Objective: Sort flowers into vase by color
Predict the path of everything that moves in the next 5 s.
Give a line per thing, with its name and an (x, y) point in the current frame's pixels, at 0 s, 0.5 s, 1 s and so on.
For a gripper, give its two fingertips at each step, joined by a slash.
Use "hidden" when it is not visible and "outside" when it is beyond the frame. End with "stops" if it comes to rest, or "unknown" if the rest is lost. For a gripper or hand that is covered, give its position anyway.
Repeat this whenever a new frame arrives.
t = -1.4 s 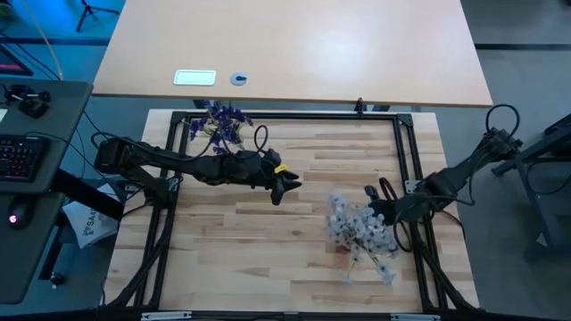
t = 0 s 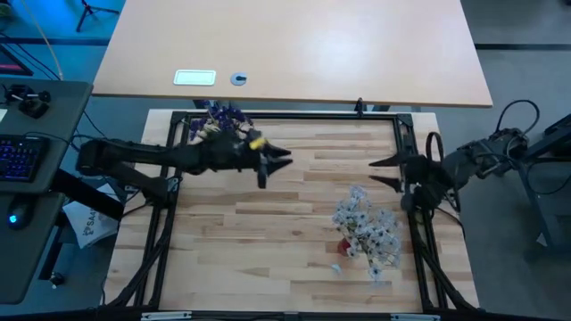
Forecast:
robot's left gripper: (292, 154)/(294, 161) (273, 151)/(273, 151) (250, 175)/(250, 175) (236, 171)/(236, 171) stops
robot's right gripper: (370, 176)/(370, 165) (359, 157)/(359, 157) (365, 159)/(365, 159) (370, 160)/(370, 160) (384, 173)/(384, 173) (371, 194)/(371, 194) (372, 201)/(372, 201) (361, 199)/(361, 199) (357, 192)/(357, 192) stops

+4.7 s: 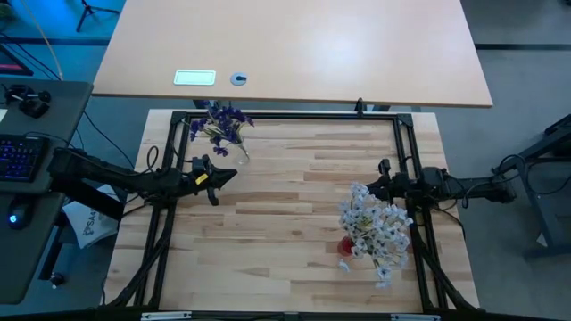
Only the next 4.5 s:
robot's left gripper: (237, 172)/(237, 172) (237, 173)/(237, 173) (228, 165)/(228, 165) (225, 182)/(225, 182) (224, 192)/(224, 192) stops

